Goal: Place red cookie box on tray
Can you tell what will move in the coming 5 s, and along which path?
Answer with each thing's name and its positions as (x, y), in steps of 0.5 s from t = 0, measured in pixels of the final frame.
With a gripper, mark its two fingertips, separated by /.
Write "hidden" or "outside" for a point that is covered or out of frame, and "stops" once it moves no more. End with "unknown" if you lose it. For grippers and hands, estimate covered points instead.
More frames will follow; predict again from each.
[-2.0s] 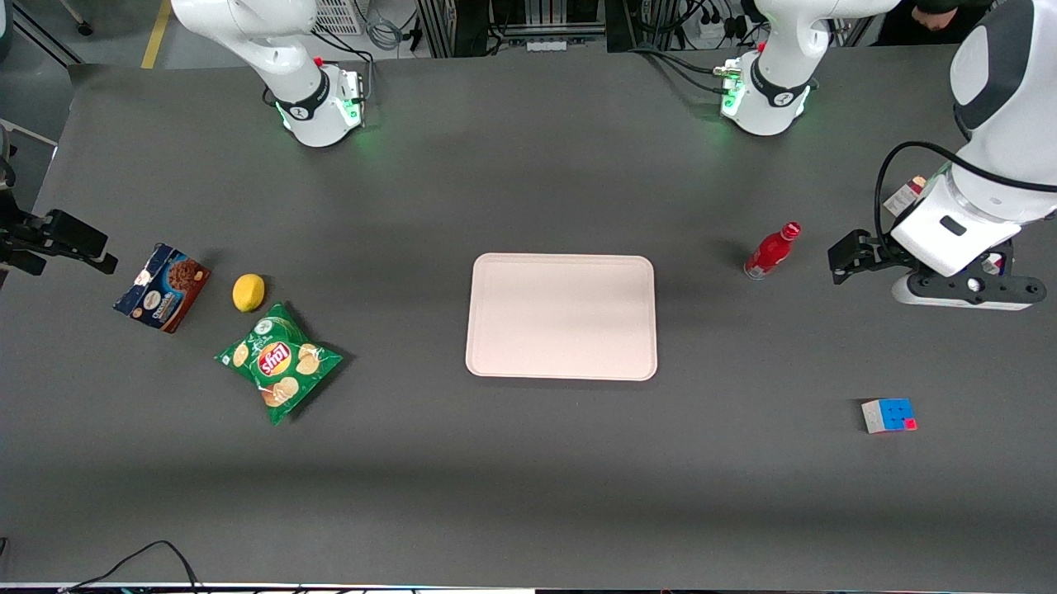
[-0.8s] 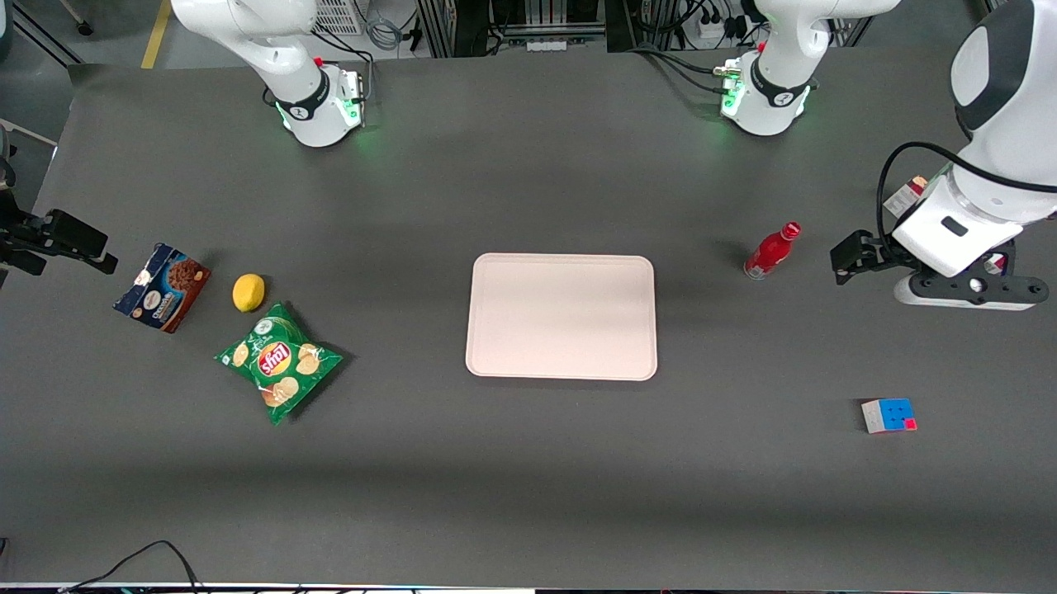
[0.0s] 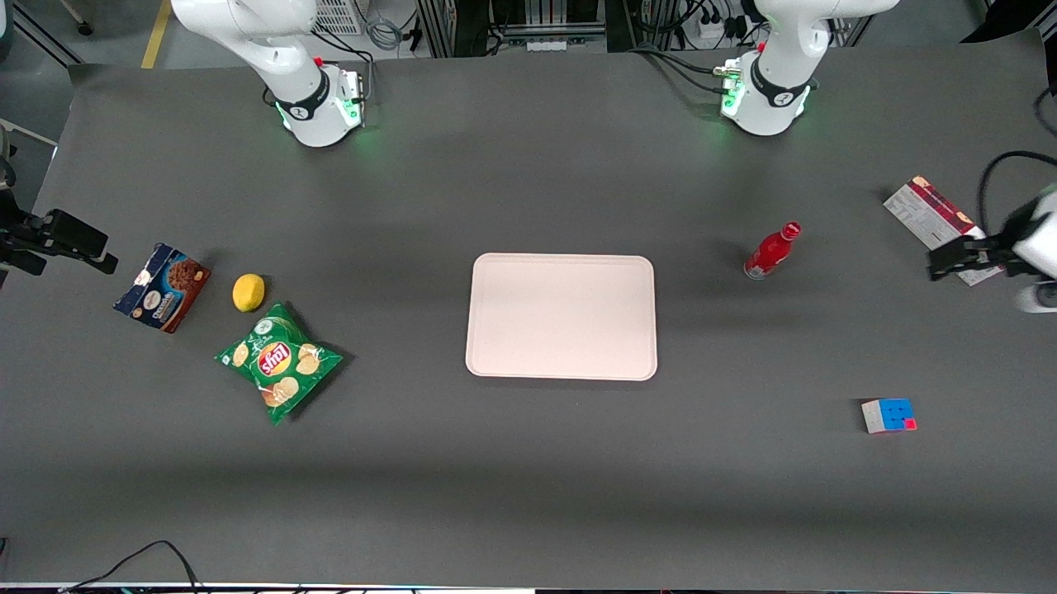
gripper: (930, 274)/(999, 270) (1043, 250)/outside outside outside outside outside outside (1051, 224)/outside (1018, 233)/(1051, 202) (983, 234)/(1011, 206) (975, 241)/(1004, 213)

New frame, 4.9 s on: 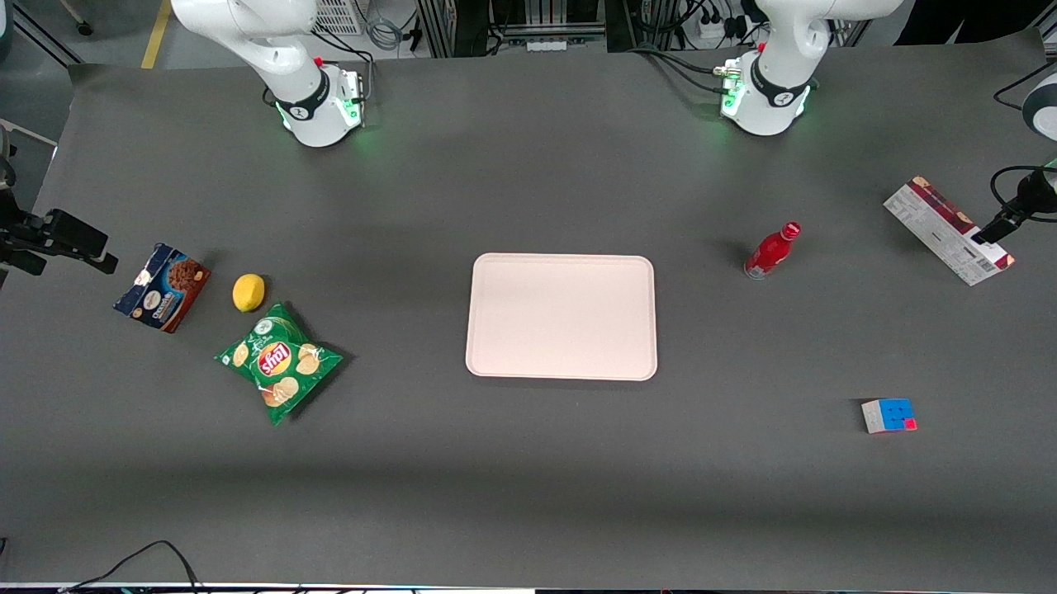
red cookie box: (948, 231) (948, 231) (948, 231) (944, 234) (963, 234) (1013, 226) (1041, 201) (1006, 225) (870, 243) (744, 236) (666, 257)
gripper: (976, 239)/(1004, 211) (959, 250)/(986, 222) (942, 254)/(970, 227) (946, 248)/(960, 235) (951, 251)/(962, 242) (1038, 248)/(1053, 239) outside (1034, 269)/outside (850, 266)/(874, 264) (707, 245)/(729, 243) (607, 244)/(627, 242)

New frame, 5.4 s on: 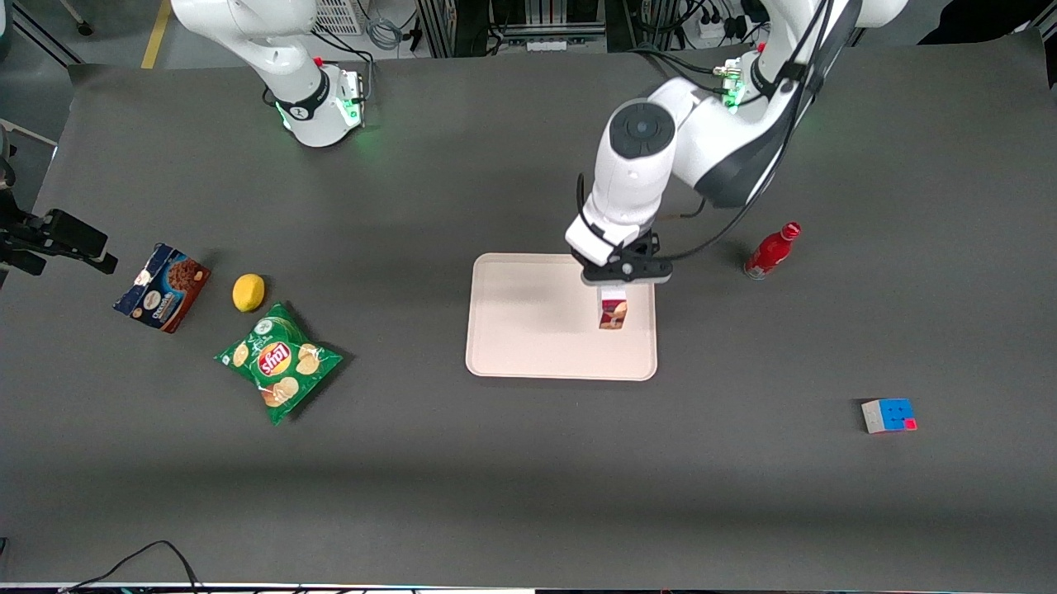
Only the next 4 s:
red cookie box: (611, 272) (616, 296) (624, 304) stops
gripper: (600, 271)/(619, 269) (607, 304)/(624, 303) (617, 316)/(633, 315) (615, 316)/(635, 314) (604, 317)/(648, 312) (606, 329)/(653, 325) (702, 296)/(763, 296) (828, 253)/(896, 248) (846, 239)/(915, 232)

